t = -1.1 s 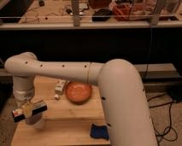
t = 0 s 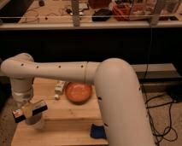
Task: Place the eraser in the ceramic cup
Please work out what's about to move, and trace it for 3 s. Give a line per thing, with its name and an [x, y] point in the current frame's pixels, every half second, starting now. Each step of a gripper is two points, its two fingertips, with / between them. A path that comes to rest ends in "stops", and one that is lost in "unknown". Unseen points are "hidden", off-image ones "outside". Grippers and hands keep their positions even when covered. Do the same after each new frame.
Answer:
robot's right gripper: [27, 114]/[26, 113] [27, 115]/[26, 113] [28, 116]/[25, 113] [29, 117]/[25, 113] [30, 118]/[25, 112] [30, 119]/[25, 112] [32, 120]/[24, 110]

